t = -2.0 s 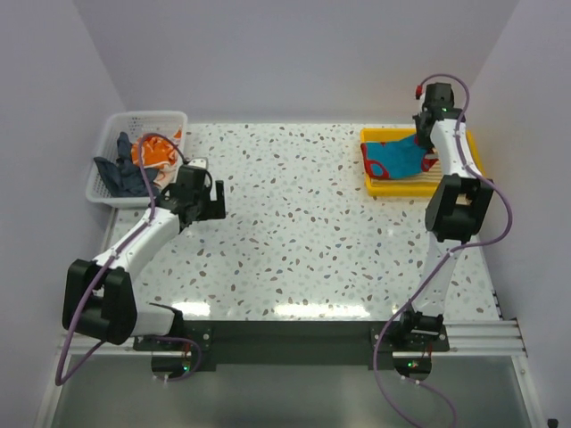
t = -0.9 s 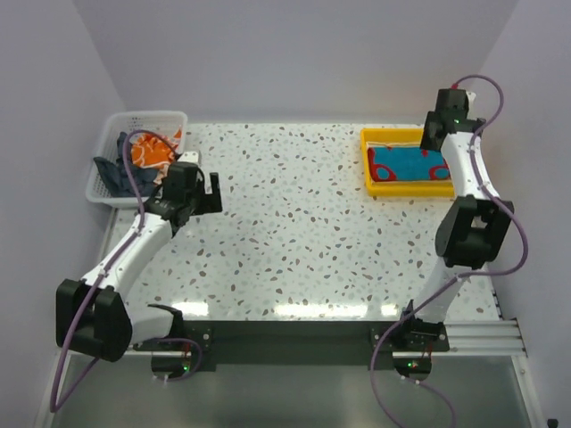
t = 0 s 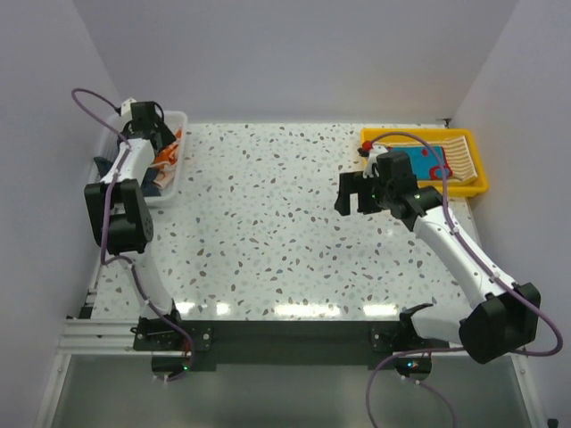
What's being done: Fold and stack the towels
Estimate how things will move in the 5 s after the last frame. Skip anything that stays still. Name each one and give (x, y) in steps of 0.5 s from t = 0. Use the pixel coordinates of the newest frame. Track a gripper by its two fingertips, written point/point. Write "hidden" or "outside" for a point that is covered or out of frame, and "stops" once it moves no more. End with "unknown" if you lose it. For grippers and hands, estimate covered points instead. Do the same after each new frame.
orange and white lion towel: (157, 156) (157, 156) (158, 156) (210, 190) (263, 225) (270, 241) stops
robot's left gripper: (146, 155)/(166, 141) (155, 157)/(158, 154) (151, 140)/(151, 140) (209, 73)/(209, 73) (276, 227)/(286, 229) (263, 223)/(288, 228) (213, 208)/(234, 207) (211, 205)/(230, 203) (209, 207)/(228, 206) (215, 205)/(225, 204) (221, 200)/(221, 200)
robot's right gripper: (336, 206)/(364, 201) (333, 212)/(360, 206) (334, 212)/(361, 206) (337, 206)/(365, 200) (337, 206)/(365, 199) (318, 209)/(340, 204) (289, 189)/(297, 183) (287, 192)/(293, 188) (286, 188)/(286, 188) stops

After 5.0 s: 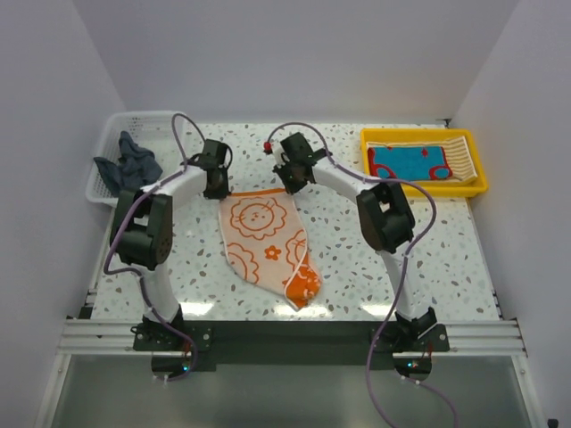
orange and white lion towel: (269, 244) (271, 178) (275, 136) (279, 192) (286, 192) (288, 202) (291, 211) (293, 217) stops
robot's left gripper: (222, 197)/(222, 197) (237, 113)/(237, 113) (211, 97)/(211, 97) (221, 109)/(221, 109) (244, 127)/(244, 127) (250, 131)/(250, 131) (250, 167)/(250, 167) (254, 203)/(254, 203) (253, 204)/(253, 204) (254, 230)/(254, 230) (255, 236)/(255, 236)
robot's right gripper: (289, 190)/(289, 190) (300, 117)/(300, 117) (341, 96)/(341, 96) (354, 112)/(354, 112) (325, 123)/(325, 123) (323, 120)/(323, 120) (329, 158)/(329, 158) (334, 196)/(334, 196) (335, 198)/(335, 198) (334, 226)/(334, 226) (334, 225)/(334, 225)

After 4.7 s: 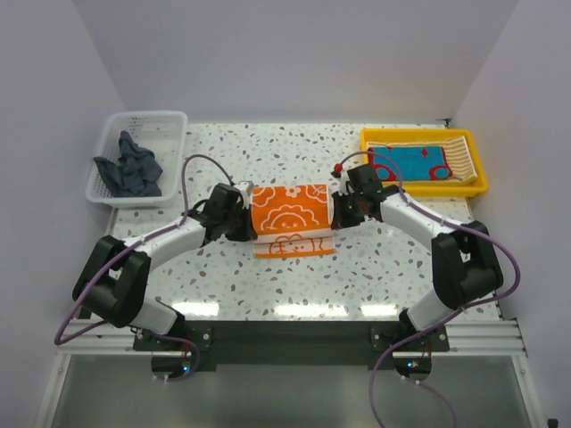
orange and white lion towel: (293, 220) (293, 221) (293, 221) (294, 222) (294, 223) (294, 223) (294, 223) (295, 233) (294, 243) stops
robot's left gripper: (255, 236)/(255, 236) (255, 230)/(255, 230) (258, 239)/(258, 239) (251, 246)/(263, 247) (246, 249)/(265, 251) (246, 254)/(260, 253) (264, 239)/(269, 239) (261, 255)/(264, 255) (259, 244)/(269, 243) (255, 215)/(260, 215) (253, 210)/(261, 210)
robot's right gripper: (334, 226)/(334, 226) (334, 215)/(334, 215) (337, 225)/(337, 225) (335, 232)/(339, 231) (333, 251)/(340, 250) (335, 244)/(344, 243) (328, 239)/(331, 239) (330, 252)/(332, 252) (326, 233)/(330, 233) (312, 202)/(316, 202) (322, 202)/(325, 202)

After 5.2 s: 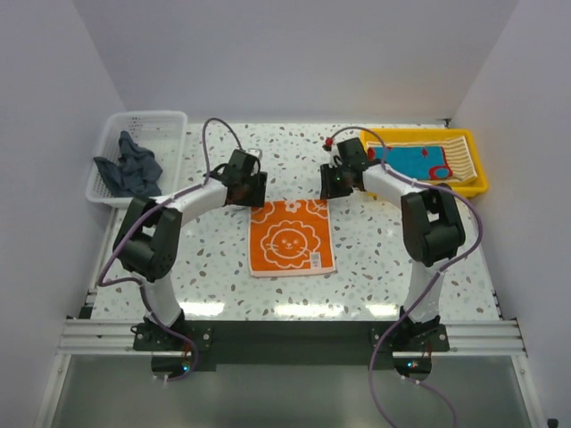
robot's left gripper: (245, 201)/(263, 203) (241, 184)/(257, 194) (249, 194)/(258, 202) (250, 199)/(257, 205) (252, 200)/(257, 204) (253, 202)/(257, 206) (255, 205)/(255, 205) (254, 203)/(254, 203) (250, 196)/(250, 196) (255, 215)/(255, 215) (257, 234)/(257, 234)
robot's right gripper: (322, 198)/(329, 197) (320, 189)/(328, 183) (320, 201)/(325, 195) (324, 204)/(325, 202) (325, 204)/(325, 204) (325, 204)/(325, 204) (324, 204)/(324, 204) (322, 190)/(322, 189) (325, 189)/(325, 189) (329, 197)/(329, 197) (332, 217)/(333, 216)

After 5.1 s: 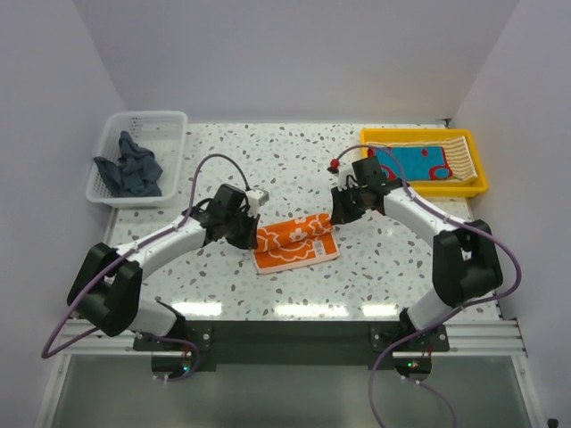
robot's left gripper: (256, 245)/(256, 245) (259, 249)/(259, 249) (259, 258)/(259, 258) (257, 264)/(263, 267) (260, 258)/(273, 263) (269, 259)/(273, 260) (262, 272)/(267, 273) (257, 249)/(263, 250) (247, 241)/(256, 241) (248, 251)/(258, 252) (255, 238)/(271, 241)
robot's right gripper: (332, 221)/(332, 221) (333, 225)/(333, 225) (334, 232)/(335, 232) (333, 238)/(336, 237) (325, 239)/(332, 236) (324, 244)/(330, 244) (327, 248)/(334, 247) (318, 228)/(322, 228) (320, 228)/(326, 228) (322, 253)/(326, 253) (325, 241)/(340, 240)

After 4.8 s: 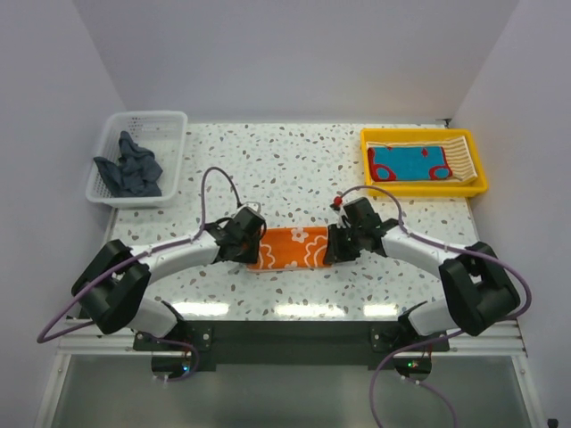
robot's left gripper: (246, 256)/(256, 257) (286, 238)/(307, 249) (326, 253)/(338, 266) (322, 255)/(332, 265) (321, 256)/(321, 256) (314, 248)/(314, 248) (313, 247)/(314, 249) (308, 249)/(323, 260) (313, 253)/(324, 262) (315, 255)/(316, 256) (316, 249)/(316, 250)
robot's right gripper: (324, 261)/(328, 261) (355, 225)/(382, 230) (362, 239)/(389, 249) (360, 240)/(386, 250) (352, 239)/(375, 250) (320, 237)/(339, 252) (312, 230)/(328, 246) (337, 222)/(358, 236) (340, 223)/(361, 236) (337, 224)/(358, 237) (311, 228)/(329, 243)

